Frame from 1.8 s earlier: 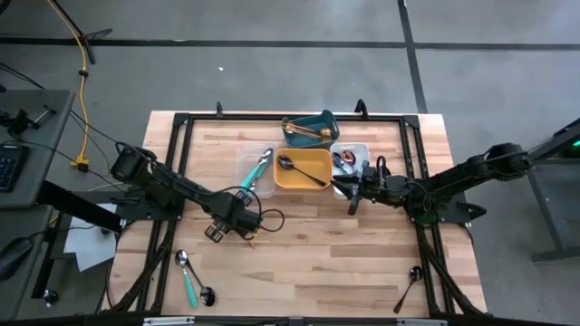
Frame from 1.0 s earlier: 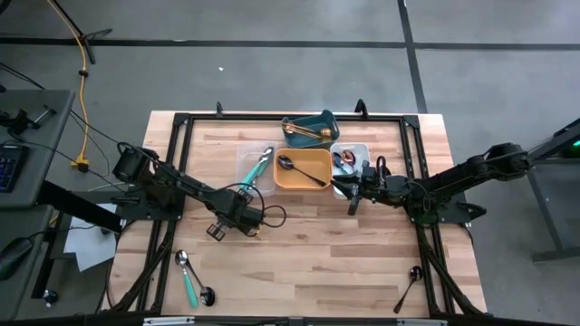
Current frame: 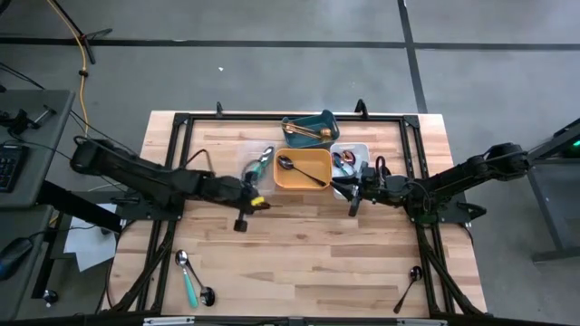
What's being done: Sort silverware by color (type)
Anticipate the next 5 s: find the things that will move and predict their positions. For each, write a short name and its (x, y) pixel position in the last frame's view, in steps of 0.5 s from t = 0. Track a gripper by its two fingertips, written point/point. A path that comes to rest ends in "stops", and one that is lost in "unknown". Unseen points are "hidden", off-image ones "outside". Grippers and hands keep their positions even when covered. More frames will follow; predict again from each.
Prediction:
gold spoon: (272, 206) (283, 193) (291, 193) (291, 192) (292, 191) (302, 185) (325, 179) (321, 162) (316, 142) (313, 131) (313, 130)
robot's left gripper: (269, 207)/(269, 207) (283, 193)/(284, 193) (292, 193)/(292, 194) (292, 194)/(292, 195) (292, 196)/(292, 197) (278, 188)/(279, 195) (257, 179)/(258, 186) stops
robot's right gripper: (330, 182)/(331, 179) (327, 187)/(327, 184) (301, 193)/(303, 186) (284, 201)/(286, 189) (285, 195)/(285, 193) (299, 186)/(299, 185) (325, 176)/(326, 175) (322, 173)/(322, 172) (306, 112)/(306, 111) (311, 121)/(311, 120) (315, 127)/(316, 126)

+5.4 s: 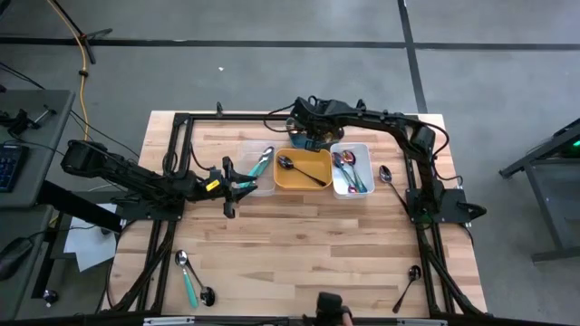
robot's left gripper: (257, 179)/(258, 186) (257, 180)/(258, 187) (257, 180)/(258, 188) (258, 181)/(258, 188) (258, 181)/(258, 188) (266, 201)/(265, 208) (241, 262)/(237, 270) (202, 286)/(197, 292) (200, 278)/(194, 283) (202, 276)/(198, 281) (210, 273)/(210, 273)
robot's right gripper: (314, 133)/(316, 125) (325, 148)/(327, 140) (320, 183)/(321, 174) (322, 185)/(323, 176) stops

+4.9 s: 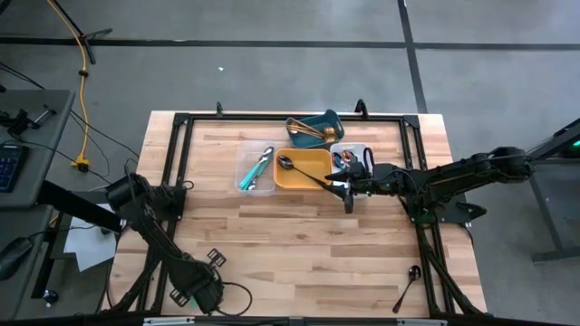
large black spoon: hidden hidden hidden (270, 182) (273, 181) (274, 181) (276, 184) (280, 187) (284, 190) (289, 187) (295, 183)
robot's left gripper: (207, 274)/(206, 274) (236, 251)/(236, 251) (276, 220)/(276, 220) (273, 183)/(273, 183) (279, 183)/(279, 183) (279, 184)/(279, 184) (279, 184)/(279, 184) (279, 184)/(279, 184) (289, 193)/(289, 193) stops
robot's right gripper: (322, 186)/(324, 178) (322, 186)/(324, 178) (322, 186)/(324, 178) (322, 185)/(324, 177) (321, 185)/(323, 178) (321, 186)/(322, 178) (321, 186)/(322, 178) (310, 187)/(311, 179) (289, 200)/(289, 191) (290, 203)/(290, 196) (292, 198)/(292, 197)

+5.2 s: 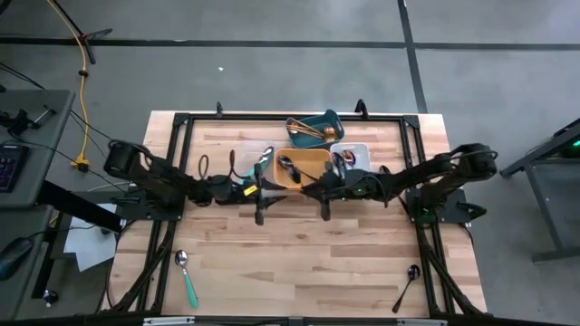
large black spoon: (297, 182) (303, 172) (297, 165) stops
robot's left gripper: (288, 189)/(288, 196) (251, 169)/(252, 178) (239, 169)/(239, 178) (239, 170)/(239, 179) (240, 171)/(241, 180) stops
robot's right gripper: (300, 192)/(300, 190) (306, 180)/(306, 179) (310, 168)/(311, 166) (312, 173)/(313, 170) (320, 177)/(323, 169) (341, 192)/(345, 184) (342, 204)/(344, 197) (385, 278)/(392, 276) (398, 299)/(407, 295) (400, 293)/(408, 288) (387, 286)/(394, 281)

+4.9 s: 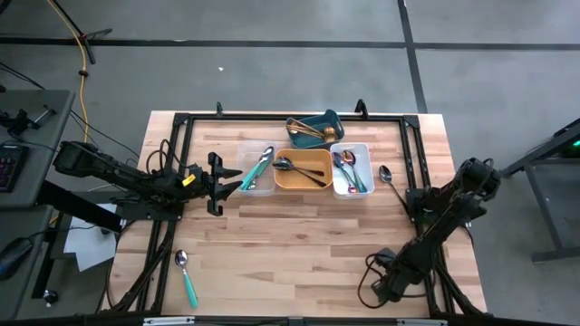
small black spoon: hidden hidden hidden hidden (380, 273) (380, 273) (380, 273) (380, 273) (379, 271) (374, 267) (358, 256)
robot's right gripper: (389, 288)/(396, 282) (376, 281)/(381, 273) (363, 281)/(364, 271) (370, 277)/(367, 268) (379, 270)/(374, 261) (388, 274)/(382, 265) (388, 271)/(383, 263) (385, 273)/(380, 264) (383, 271)/(379, 264) (381, 269)/(381, 269) (358, 256)/(358, 256)

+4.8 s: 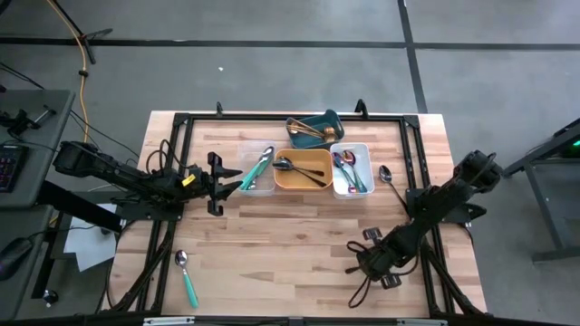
small black spoon: (368, 264) (343, 244) (333, 230) (326, 222) stops
robot's right gripper: (372, 265)/(372, 264) (338, 243)/(338, 243) (325, 227)/(325, 226) (320, 217)/(320, 217) stops

